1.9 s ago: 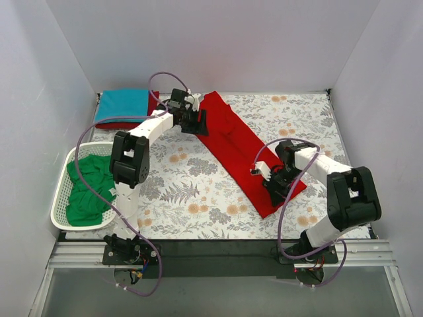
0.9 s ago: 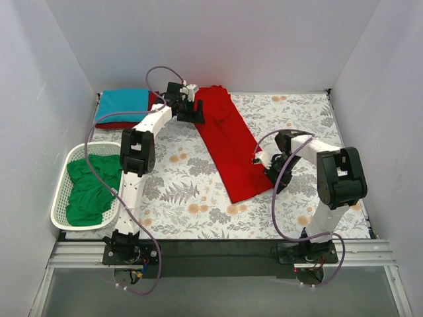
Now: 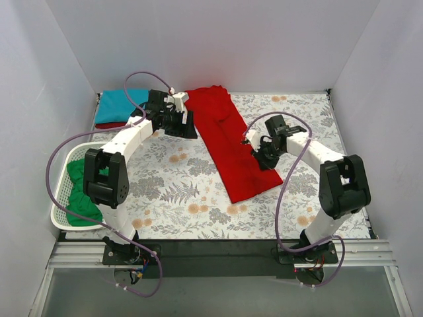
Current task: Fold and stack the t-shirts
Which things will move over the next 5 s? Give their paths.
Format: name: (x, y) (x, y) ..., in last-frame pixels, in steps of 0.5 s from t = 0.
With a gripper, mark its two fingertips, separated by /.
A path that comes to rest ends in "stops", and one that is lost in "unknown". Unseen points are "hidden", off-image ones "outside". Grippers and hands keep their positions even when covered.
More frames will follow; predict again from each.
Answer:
red t-shirt: (233, 143) (231, 146) (221, 159) (221, 159) (221, 159) (221, 159) (221, 159) (221, 159) (220, 156) (219, 160) (218, 165)
robot's left gripper: (184, 134)/(197, 137) (181, 133)/(195, 136) (179, 134)/(192, 137) (177, 153)/(188, 165) (192, 173)/(194, 197) (202, 213)/(200, 226) (200, 212)/(200, 224) (200, 216)/(200, 224) (200, 215)/(200, 217) (200, 212)/(200, 214) (197, 215)/(197, 216)
robot's right gripper: (261, 169)/(261, 169) (259, 174)/(259, 174) (240, 206)/(240, 206) (246, 186)/(247, 177) (243, 201)/(237, 179) (248, 224)/(244, 216) (248, 222)/(244, 214) (246, 222)/(244, 217) (246, 216)/(246, 216) (246, 211)/(246, 211) (243, 209)/(243, 209)

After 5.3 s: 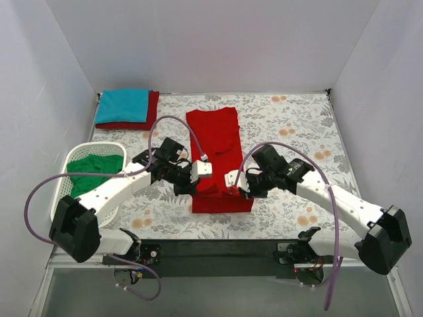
red t-shirt: (218, 160) (217, 154) (216, 151) (215, 151) (215, 152) (216, 160) (217, 166) stops
robot's left gripper: (197, 193)/(197, 194) (198, 160)/(198, 161) (194, 154)/(194, 155) (188, 147)/(190, 155) (200, 172)/(201, 174) (199, 193)/(200, 195) (196, 182)/(200, 187) (192, 169)/(196, 173) stops
robot's right gripper: (244, 195)/(244, 195) (241, 160)/(241, 160) (236, 152)/(236, 152) (235, 147)/(234, 136) (232, 166)/(232, 166) (239, 195)/(239, 194) (238, 158)/(242, 152) (239, 141)/(245, 139) (239, 140)/(245, 138) (238, 141)/(243, 140) (238, 141)/(238, 141)

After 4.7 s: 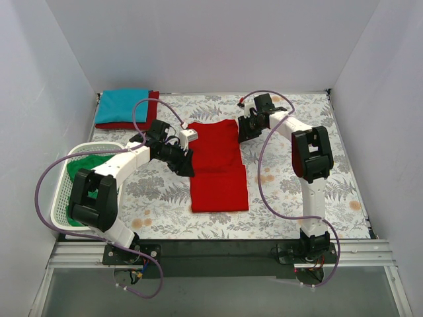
robot's left gripper: (190, 170)/(195, 175) (189, 171)/(194, 176) (189, 171)/(194, 176) (188, 172)/(193, 177) (188, 172)/(193, 177) (201, 163)/(204, 165) (205, 195)/(207, 195) (202, 216)/(205, 214) (200, 207)/(201, 205) (200, 197)/(201, 196) (200, 210)/(202, 209)
robot's right gripper: (239, 141)/(242, 140) (236, 140)/(236, 140) (223, 139)/(223, 139) (214, 152)/(214, 152) (212, 153)/(215, 152) (219, 147)/(219, 147) (228, 167)/(230, 166) (223, 207)/(225, 206) (224, 208)/(225, 207) (224, 195)/(225, 193) (229, 206)/(231, 206)

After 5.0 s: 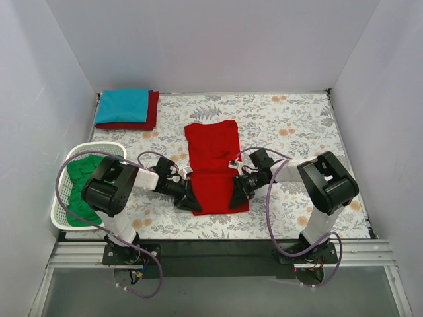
red t-shirt: (216, 168) (216, 168) (216, 168) (216, 168) (216, 168) (216, 168) (215, 166) (214, 162) (215, 169) (215, 180) (214, 170)
robot's left gripper: (201, 211)/(202, 209) (199, 187)/(202, 188) (196, 204)/(197, 214) (195, 207)/(197, 217) (198, 208)/(199, 218) (201, 213)/(201, 215) (196, 214)/(196, 215) (196, 181)/(196, 182) (193, 200)/(193, 201) (189, 168)/(189, 169) (191, 142)/(192, 142)
robot's right gripper: (229, 207)/(230, 206) (229, 181)/(232, 175) (242, 207)/(241, 195) (244, 213)/(242, 204) (244, 211)/(244, 210) (243, 210)/(243, 210) (242, 206)/(242, 206) (241, 179)/(241, 179) (245, 200)/(245, 200) (242, 172)/(242, 172) (237, 147)/(237, 147)

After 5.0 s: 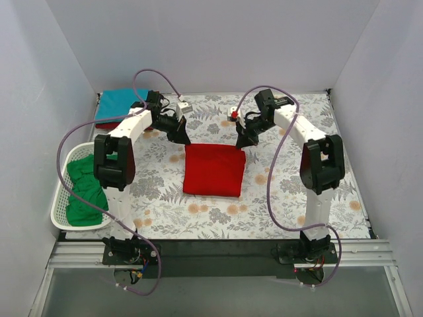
red t-shirt: (213, 170) (217, 168) (220, 191) (222, 186) (224, 186) (222, 199) (221, 203) (220, 207) stops
robot's left gripper: (190, 143)/(191, 144) (200, 152)/(201, 152) (196, 176)/(196, 177) (202, 160)/(202, 161) (203, 160)/(203, 161) (194, 177)/(195, 177) (200, 163)/(201, 172) (220, 174)/(219, 185) (222, 185)/(221, 188) (221, 187)/(220, 188) (224, 189)/(223, 190)
robot's right gripper: (236, 148)/(236, 148) (241, 152)/(241, 152) (242, 175)/(242, 175) (245, 165)/(245, 165) (247, 162)/(247, 162) (246, 182)/(246, 182) (243, 187)/(243, 187) (242, 184)/(242, 184) (242, 185)/(242, 185) (235, 173)/(234, 168) (221, 177)/(221, 176)

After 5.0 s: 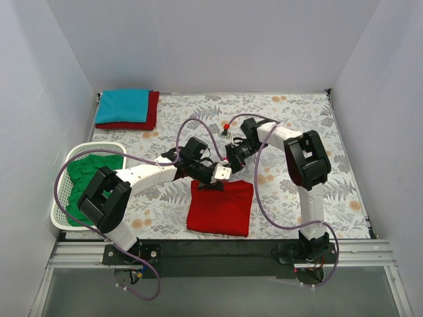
red t-shirt: (220, 207) (220, 207) (222, 203) (223, 199) stops
robot's left gripper: (224, 189)/(223, 190) (224, 185)/(223, 186) (224, 178)/(224, 179) (226, 171)/(226, 173) (226, 167)/(226, 168) (227, 168)/(226, 170) (227, 163)/(225, 172) (202, 137)/(204, 144) (198, 163)/(203, 164) (204, 168)/(208, 168) (208, 168)/(208, 168)
robot's right gripper: (221, 177)/(221, 176) (220, 191)/(220, 191) (220, 191)/(220, 191) (220, 191)/(220, 191) (219, 191)/(219, 191) (220, 189)/(220, 189) (222, 179)/(224, 177) (245, 166)/(249, 161) (245, 176)/(247, 172) (246, 180)/(247, 177) (248, 180)/(248, 180)

